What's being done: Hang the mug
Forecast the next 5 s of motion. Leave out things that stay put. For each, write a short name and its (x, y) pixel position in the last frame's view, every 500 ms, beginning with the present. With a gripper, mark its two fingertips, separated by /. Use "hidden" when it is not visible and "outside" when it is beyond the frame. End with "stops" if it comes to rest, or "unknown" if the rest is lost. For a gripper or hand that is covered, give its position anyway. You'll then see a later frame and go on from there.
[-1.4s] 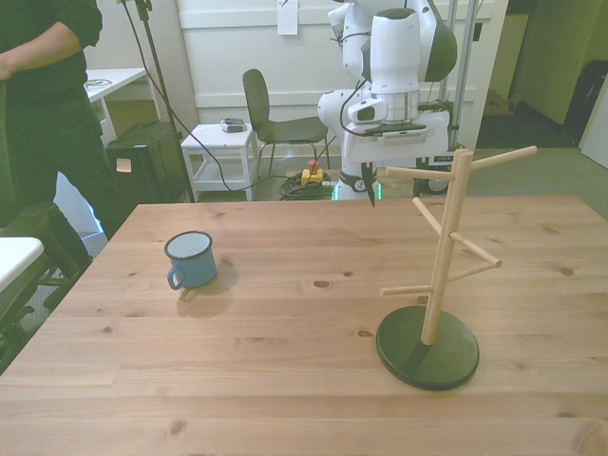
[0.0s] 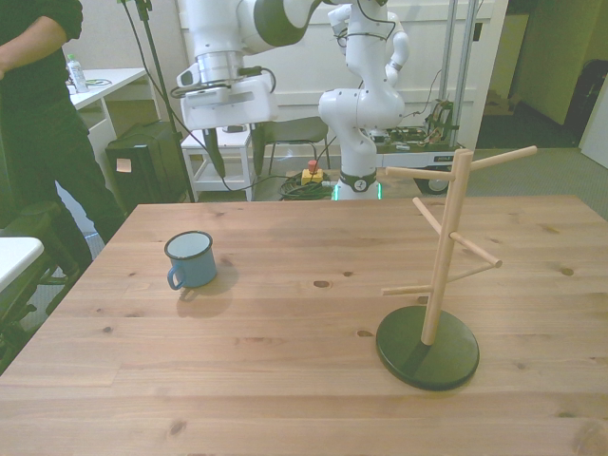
blue enamel mug: (191, 259) (191, 259) (191, 259) (191, 259) (191, 259) (191, 259) (191, 259) (192, 255) (194, 246) (196, 238) (235, 179)
robot gripper: (223, 179)/(258, 176) (183, 195)/(216, 193) (161, 214)/(189, 215) (156, 230)/(183, 233) (161, 244)/(188, 247) (163, 252)/(190, 256) (168, 257)/(189, 261) (173, 253)/(188, 256) (175, 244)/(186, 246) (178, 235)/(183, 237) (211, 179)/(218, 180)

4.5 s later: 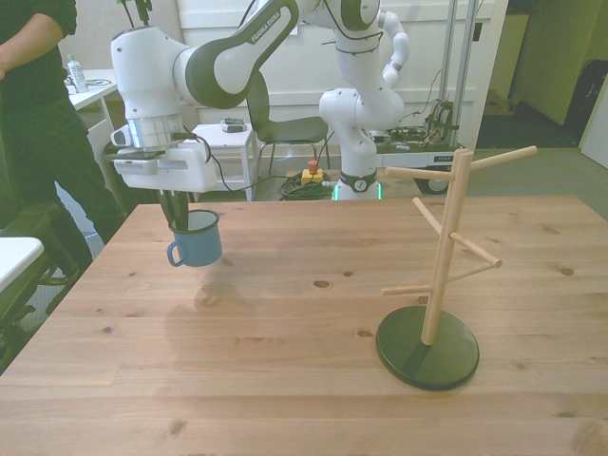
blue enamel mug: (196, 238) (235, 179) (258, 127) (255, 104) (271, 114) (308, 127) (333, 130) (345, 146) (371, 158) (383, 162) (389, 165)
robot gripper: (178, 235)/(183, 237) (211, 179)/(218, 180) (231, 130)/(238, 130) (226, 107)/(234, 107) (241, 118)/(249, 118) (275, 130)/(284, 130) (299, 131)/(308, 132) (312, 146)/(321, 147) (340, 158)/(350, 159) (351, 162)/(361, 163) (358, 164)/(368, 166)

